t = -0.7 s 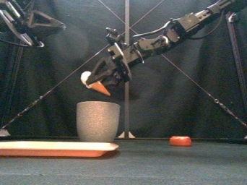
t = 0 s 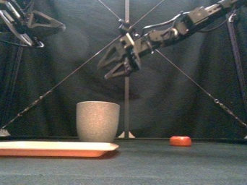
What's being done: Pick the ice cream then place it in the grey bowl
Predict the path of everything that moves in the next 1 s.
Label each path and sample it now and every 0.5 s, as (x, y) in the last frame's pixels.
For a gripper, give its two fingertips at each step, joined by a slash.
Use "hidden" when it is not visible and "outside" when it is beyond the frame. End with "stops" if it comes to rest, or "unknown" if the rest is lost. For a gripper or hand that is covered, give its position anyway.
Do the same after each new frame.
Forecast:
right gripper: (98, 68)/(106, 77) (144, 26)/(141, 41) (186, 8)/(176, 27)

